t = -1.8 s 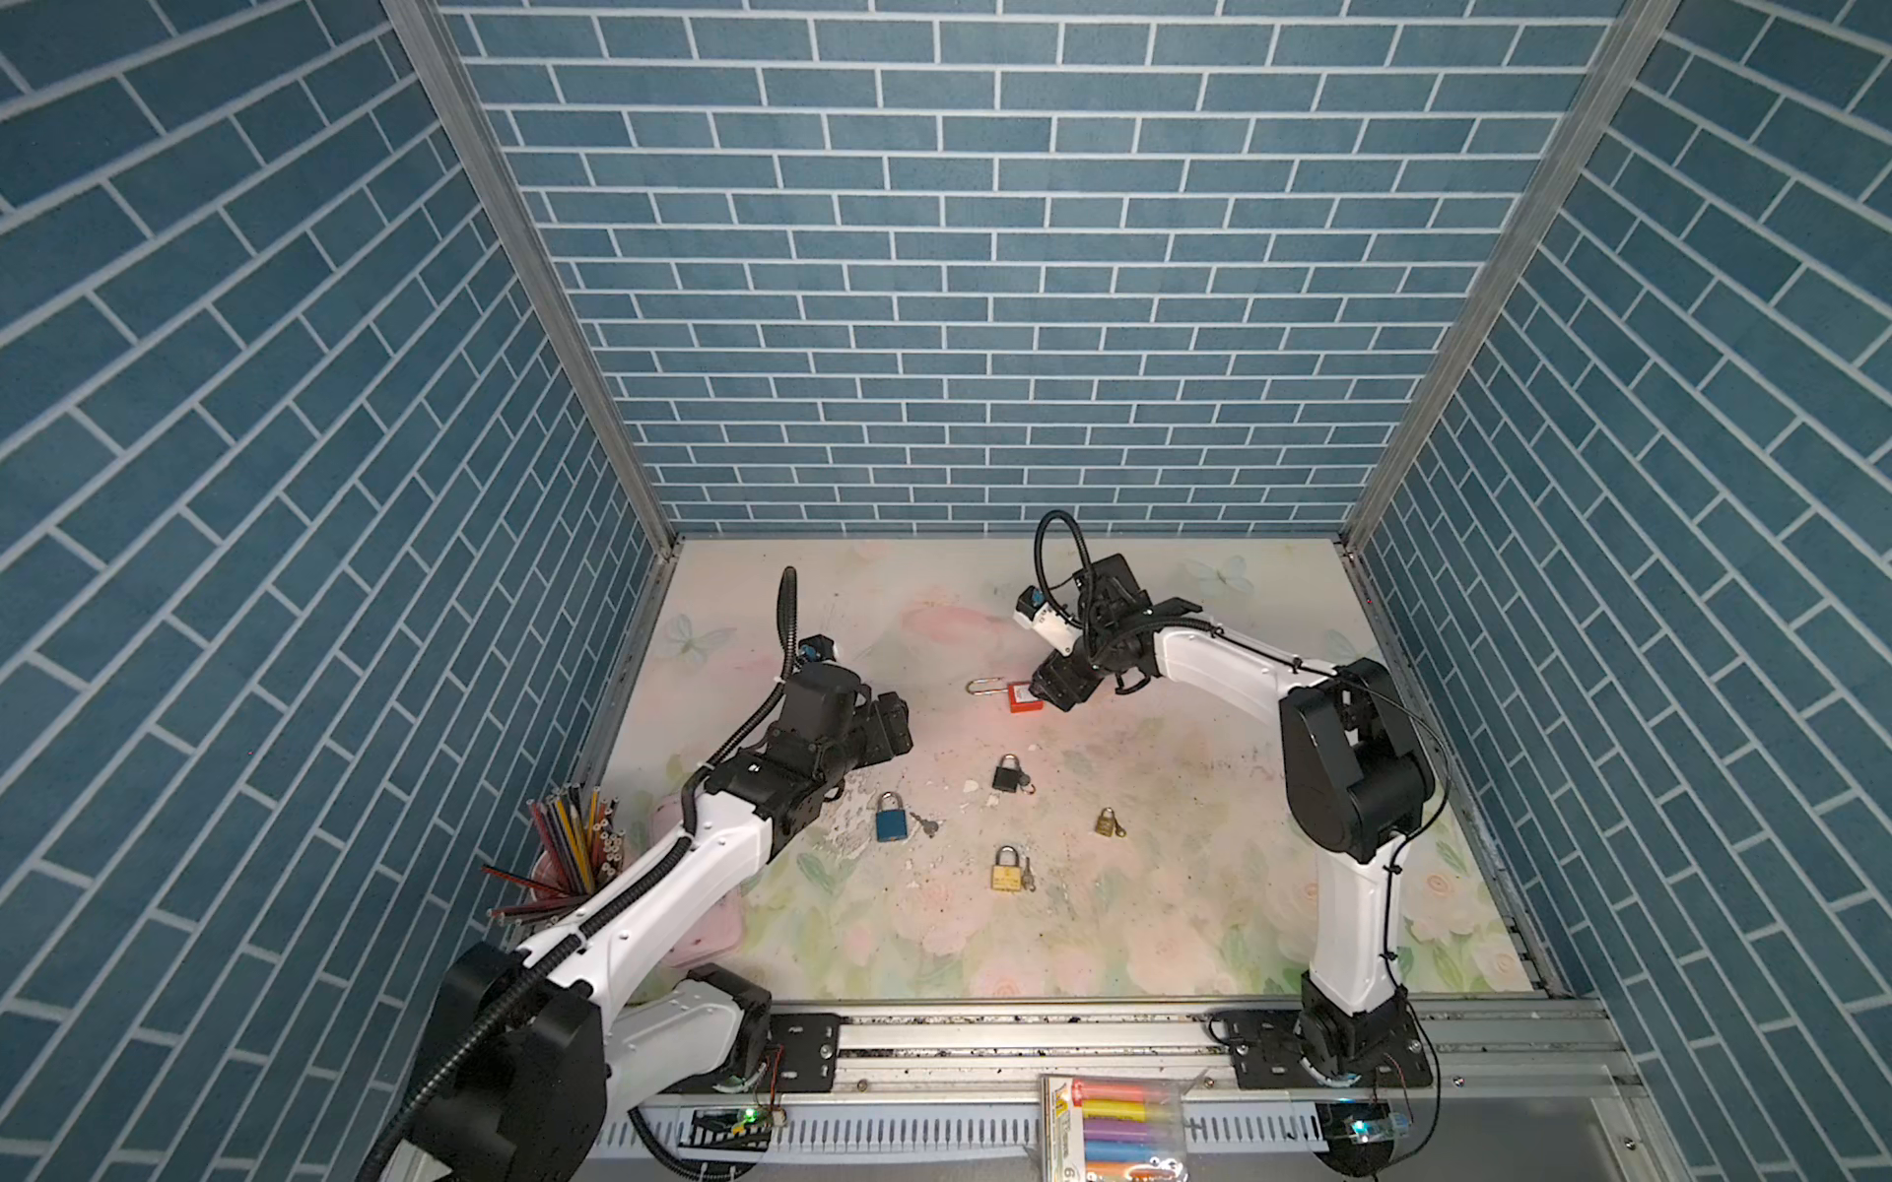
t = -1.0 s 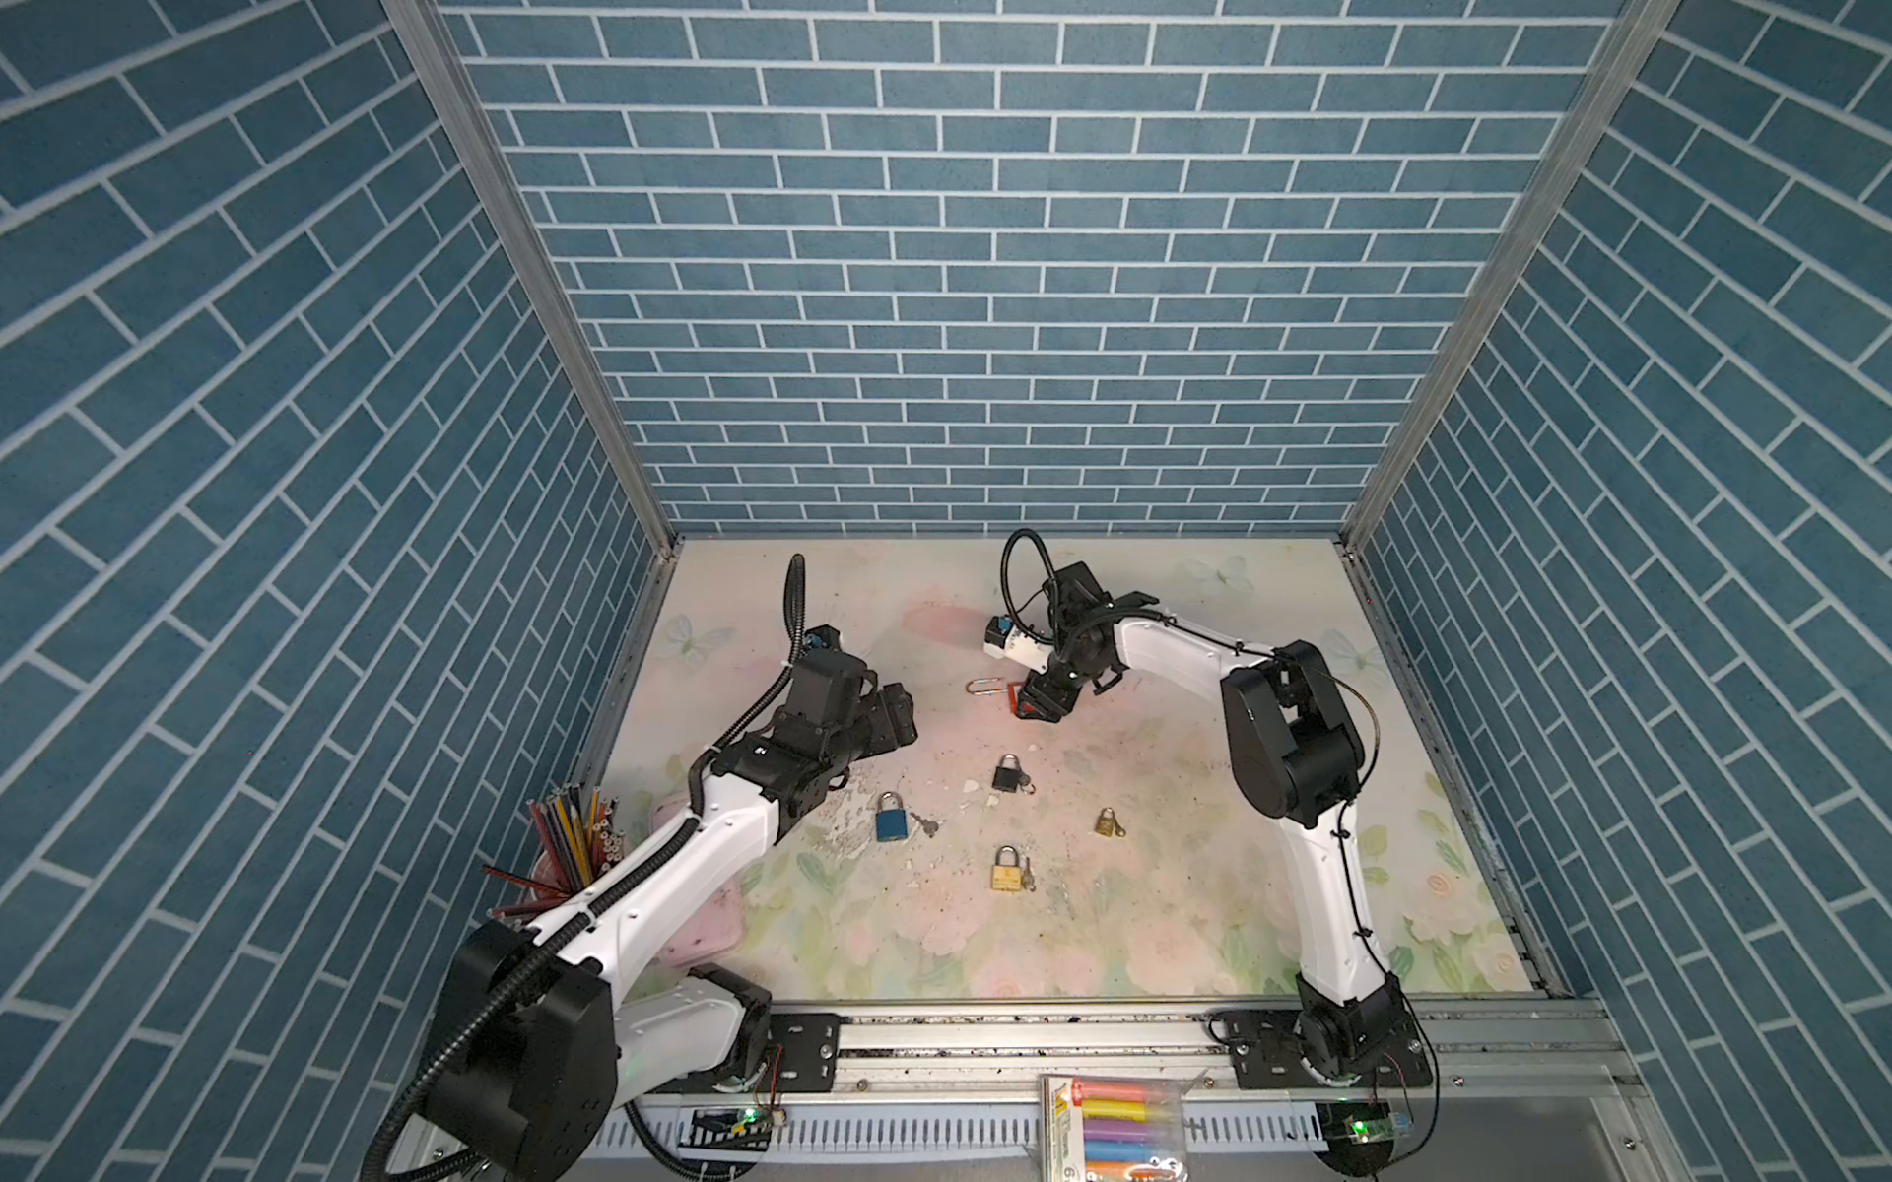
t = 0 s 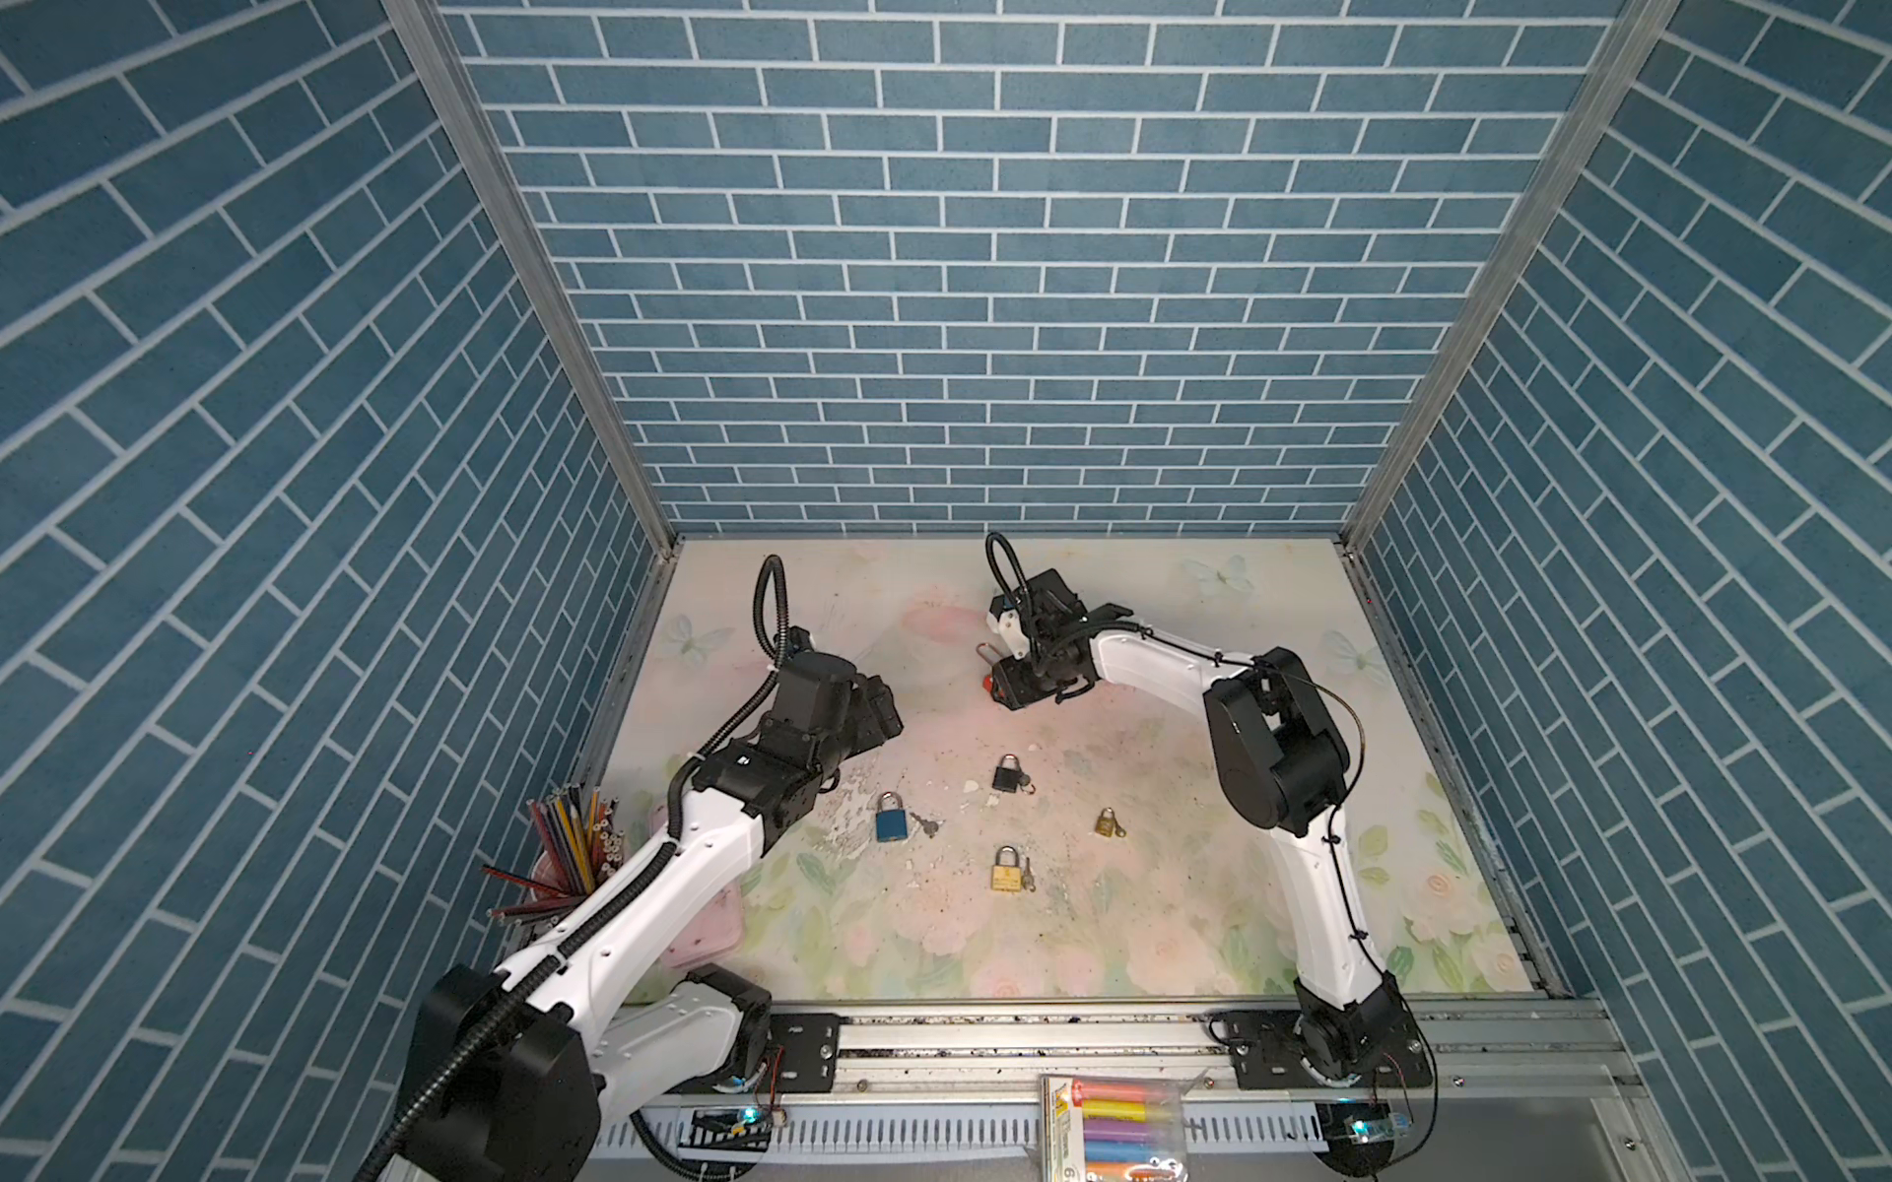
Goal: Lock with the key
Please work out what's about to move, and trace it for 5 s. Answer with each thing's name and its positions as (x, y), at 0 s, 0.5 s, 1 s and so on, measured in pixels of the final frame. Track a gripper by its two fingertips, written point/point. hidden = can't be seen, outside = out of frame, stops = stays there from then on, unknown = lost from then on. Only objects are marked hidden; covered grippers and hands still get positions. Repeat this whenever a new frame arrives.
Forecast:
red padlock: (993, 680) (993, 680) (993, 680) hidden hidden hidden hidden (1048, 670) (1056, 719) stops
robot's left gripper: (829, 717)/(888, 692) (877, 700)/(937, 674) (974, 680)/(1023, 648) (985, 703)/(1028, 677) (986, 707)/(1018, 687) (984, 699)/(1005, 686) (984, 673)/(1012, 671) (1009, 673)/(1024, 705) (1016, 693)/(1025, 727) (1026, 698)/(1033, 733) (1035, 711)/(1041, 747)
robot's right gripper: (991, 696)/(1015, 686) (1042, 627)/(1085, 613) (1110, 693)/(1154, 680) (1117, 693)/(1162, 680) (1113, 694)/(1157, 680) (1113, 696)/(1156, 682) (1130, 651)/(1174, 643) (1150, 656)/(1179, 653) (1116, 735)/(1130, 750) (1098, 713)/(1107, 727) (1101, 715)/(1103, 717)

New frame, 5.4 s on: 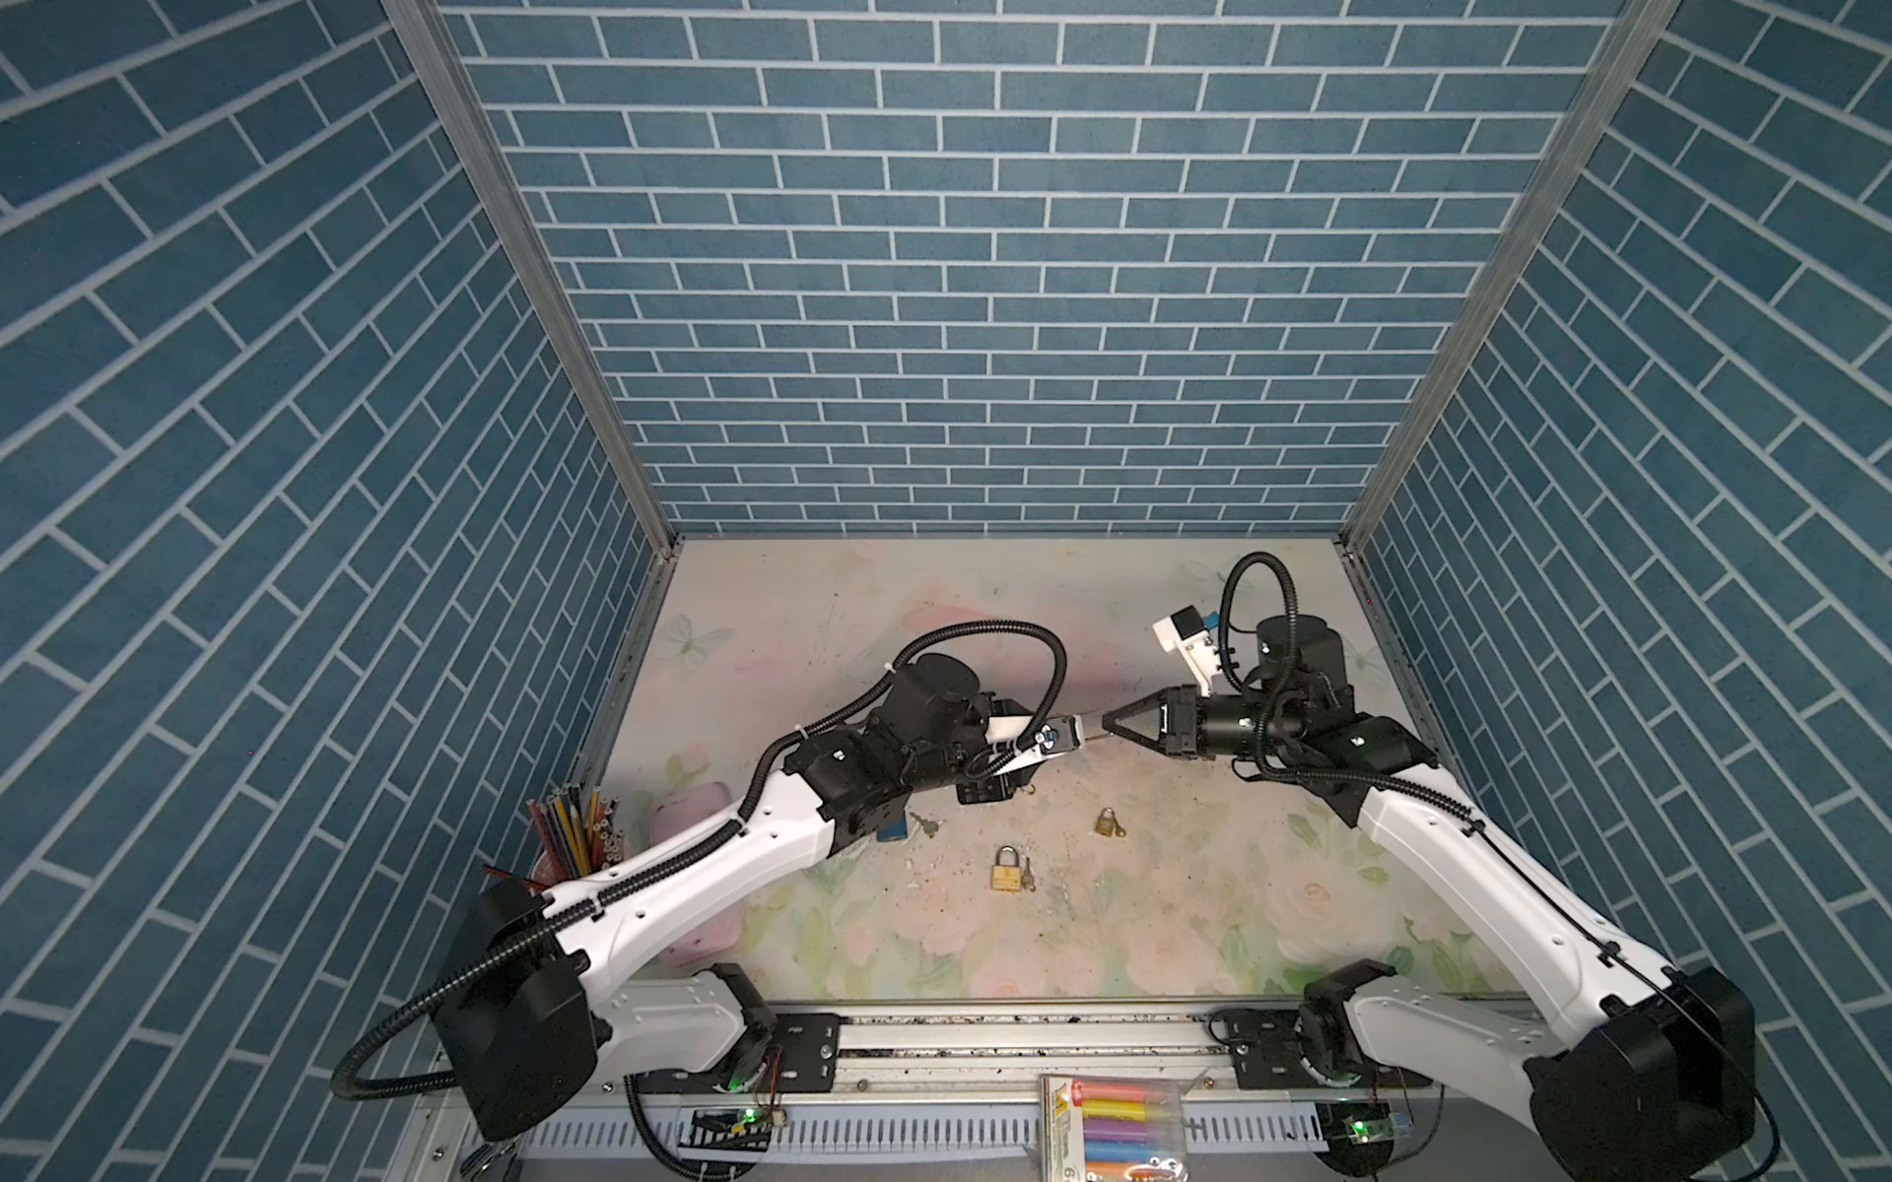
red padlock: (1058, 733) (1067, 742) (1070, 736) (1080, 706) (1059, 651) (1048, 629) (1038, 606) (1036, 603) (1035, 601) hidden hidden
robot's left gripper: (1041, 722)/(1047, 758) (1057, 726)/(1062, 763) (1054, 721)/(1064, 755) (1067, 718)/(1083, 748) (1039, 662)/(1066, 670) (1035, 632)/(1058, 623) (1037, 633)/(1058, 619) (1038, 633)/(1059, 619) (1036, 630)/(1058, 616) (1027, 627)/(1054, 614) (1013, 648)/(1042, 633)
robot's right gripper: (1105, 720)/(1106, 720) (1102, 732)/(1103, 732) (1098, 720)/(1099, 720) (1101, 672)/(1120, 674) (1131, 675)/(1152, 668) (1095, 695)/(1104, 689) (1067, 670)/(1073, 667) (1048, 662)/(1053, 661) (1042, 660)/(1042, 660) (1043, 655)/(1044, 655) (1034, 678)/(1035, 678)

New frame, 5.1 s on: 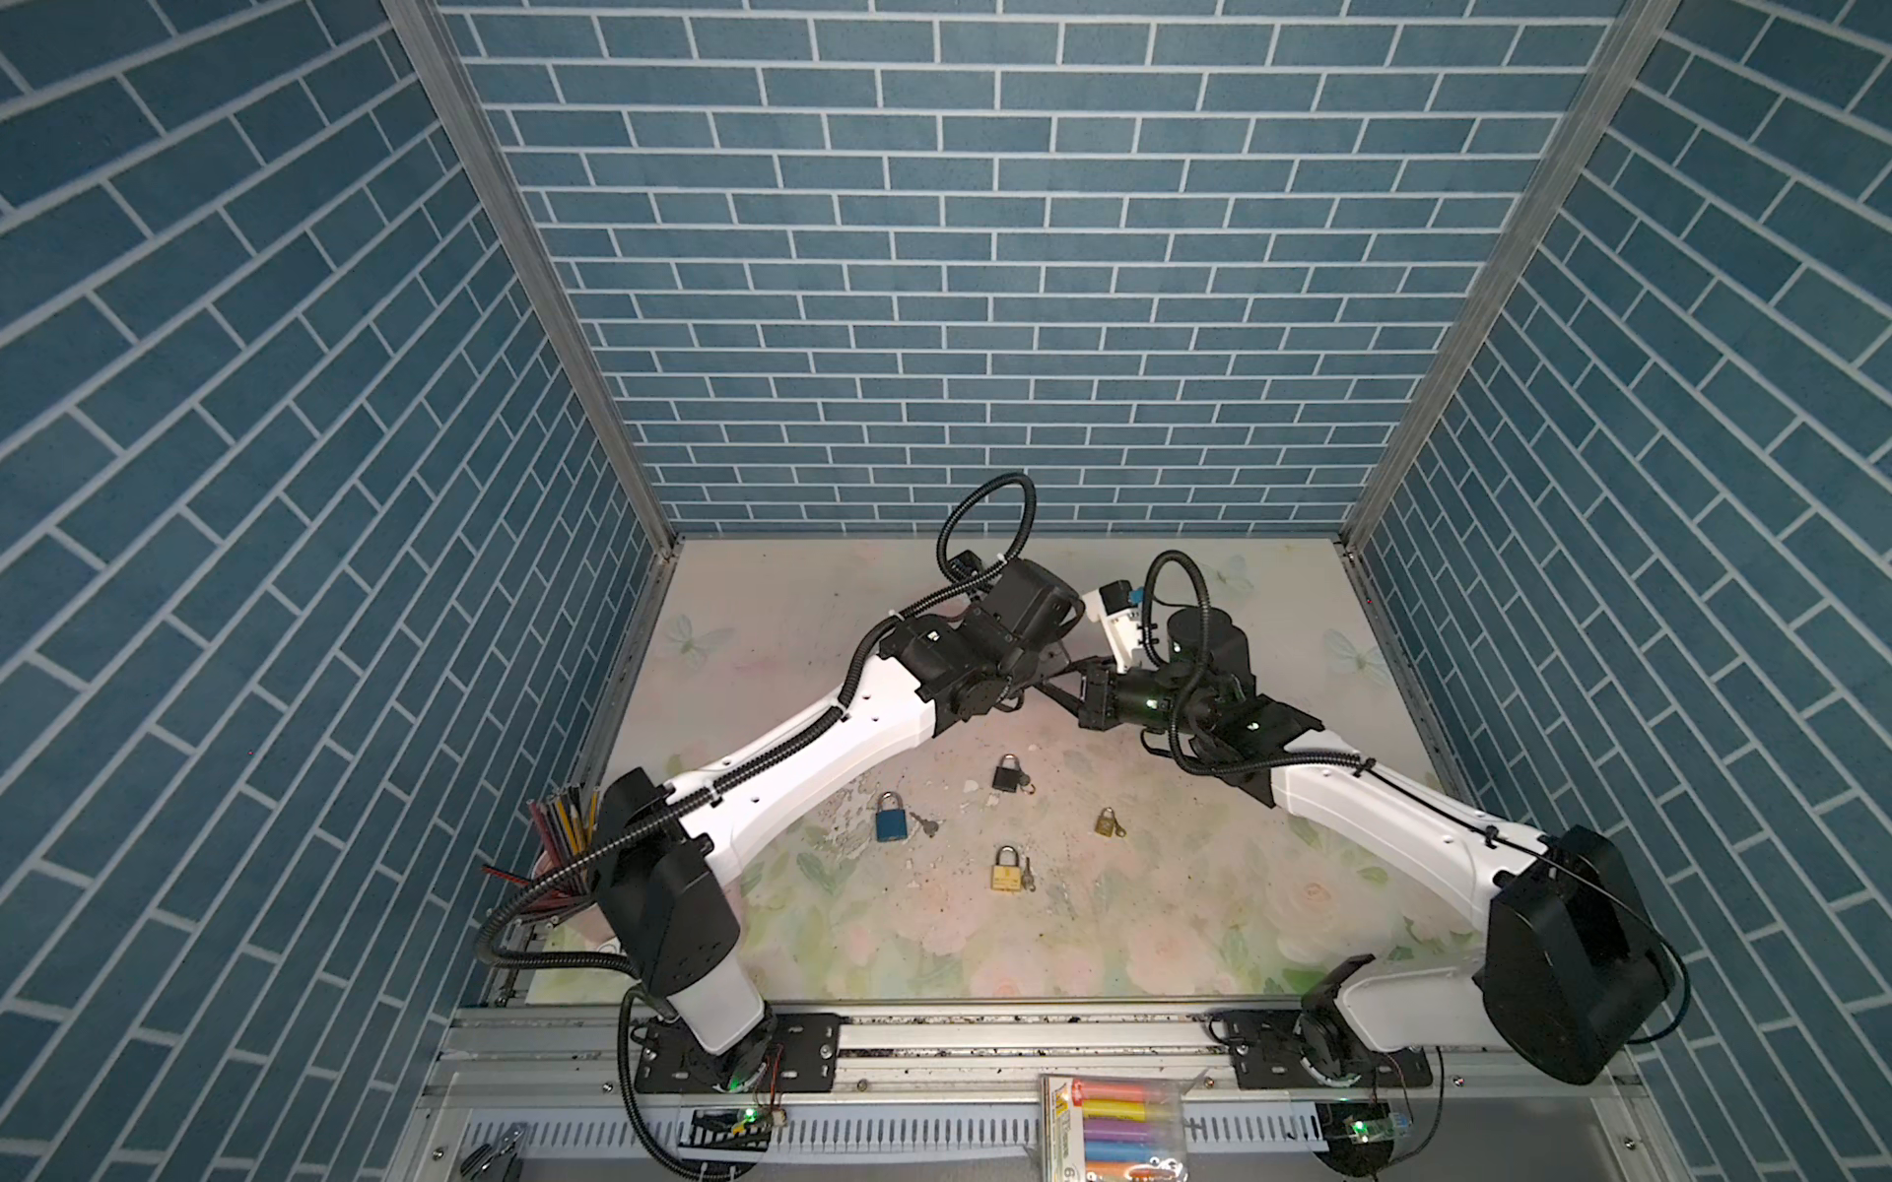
small silver key: hidden (1035, 748) (1053, 732) (1089, 702) (1080, 722) (1074, 729) (1073, 728) (1075, 718) (1052, 696) (1033, 686) (1022, 690)
robot's left gripper: (1012, 652)/(1041, 636) (1007, 662)/(1034, 643) (884, 574)/(907, 550) (969, 675)/(999, 673) (982, 708)/(1010, 710) (981, 703)/(1008, 703) (985, 695)/(1013, 696) (970, 687)/(1010, 687) (892, 589)/(954, 591) (831, 628)/(894, 627) (832, 638)/(895, 638)
robot's right gripper: (1034, 682)/(1035, 681) (1037, 703)/(1038, 703) (1049, 774)/(1050, 773) (1096, 721)/(1097, 721) (1089, 745)/(1090, 746) (1086, 750)/(1086, 751) (1085, 748)/(1086, 748) (1086, 747)/(1086, 747) (1062, 710)/(1062, 711) (1038, 704)/(1039, 704) (1020, 704)/(1026, 707)

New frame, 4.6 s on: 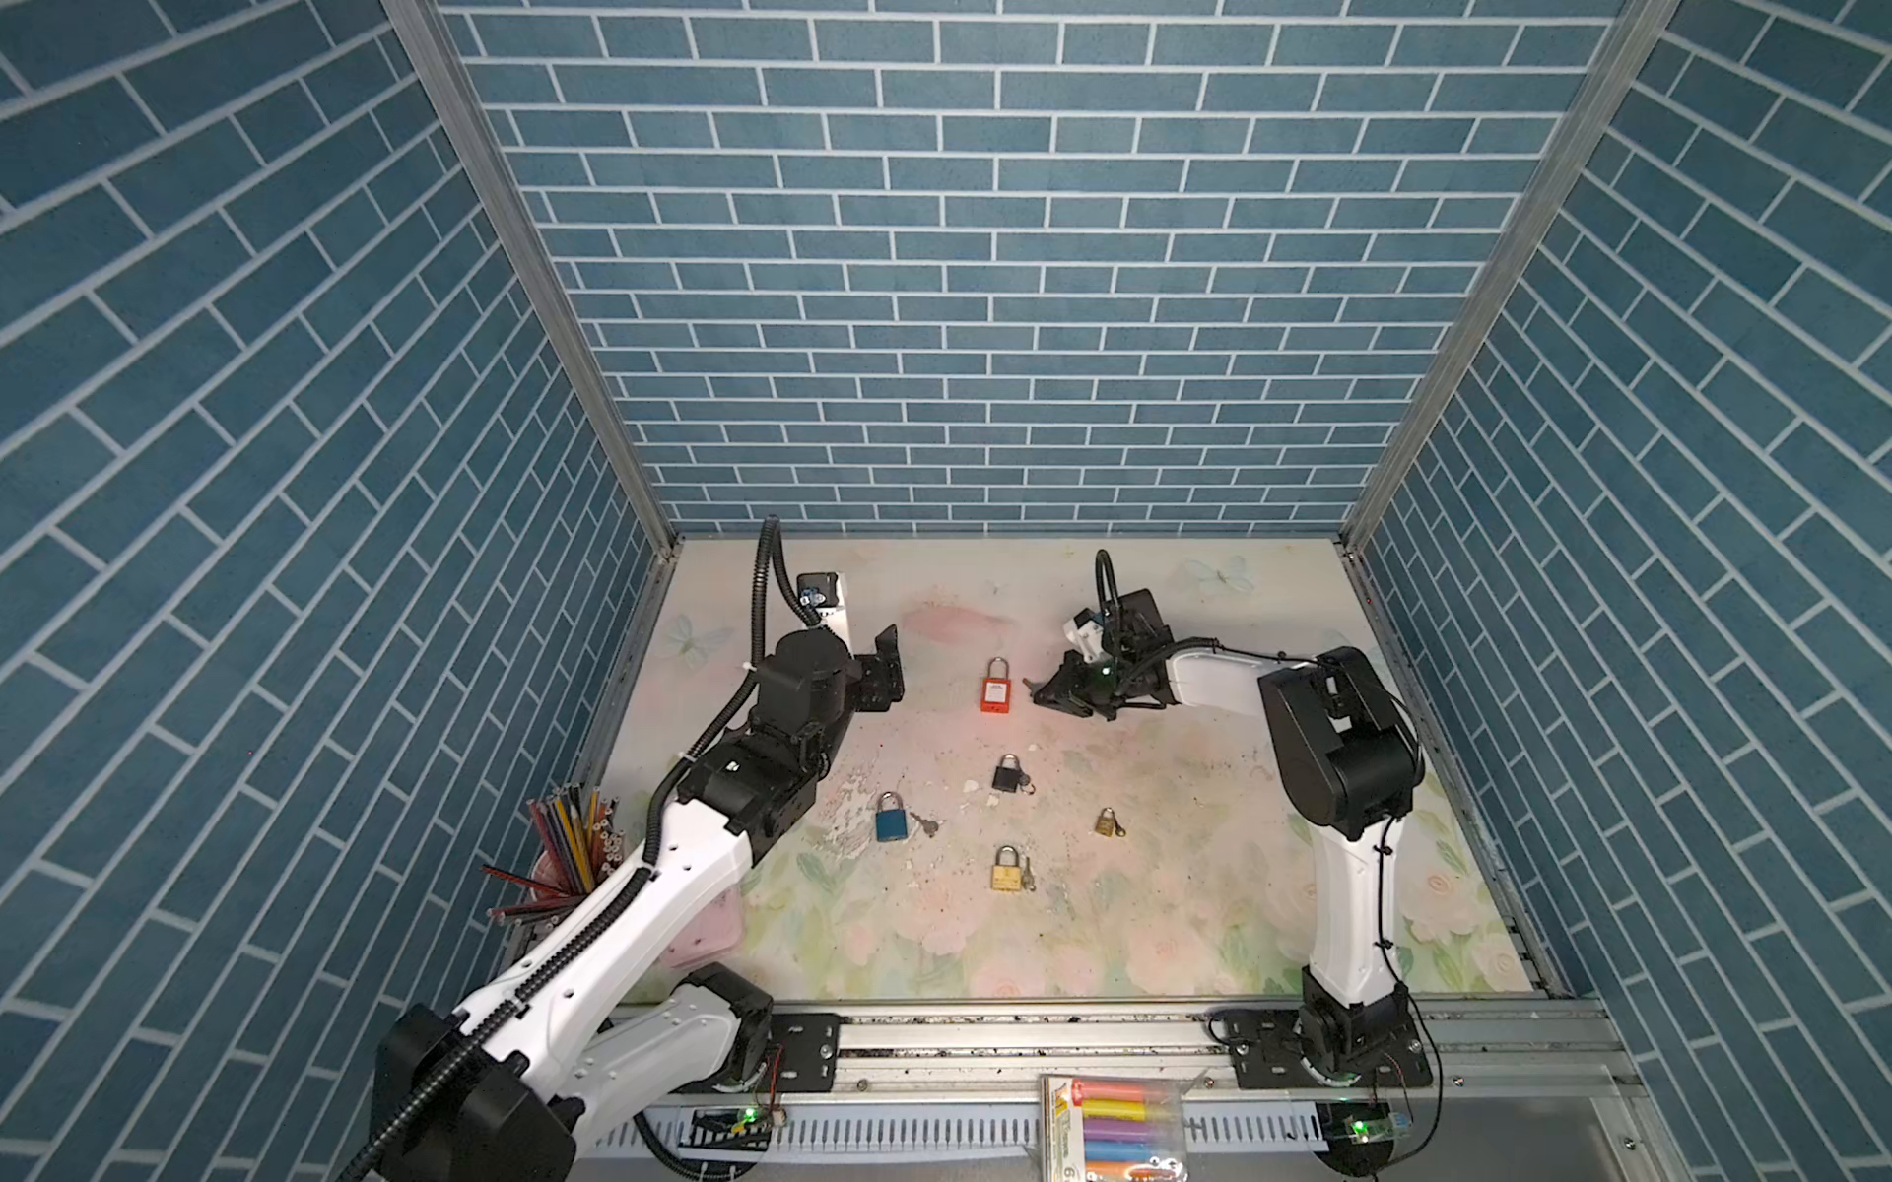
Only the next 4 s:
robot's left gripper: (830, 631)/(893, 630) (834, 640)/(897, 640) (833, 641)/(897, 640) (793, 624)/(869, 624) (724, 710)/(789, 691) (726, 702)/(790, 691) (761, 691)/(823, 696) stops
robot's right gripper: (1034, 700)/(1035, 700) (1017, 703)/(1024, 707) (1012, 696)/(1026, 705) (1081, 604)/(1105, 604) (1273, 674)/(1322, 686) (1309, 722)/(1356, 738) (1273, 707)/(1319, 712) (1266, 694)/(1333, 702) (1266, 695)/(1333, 703)

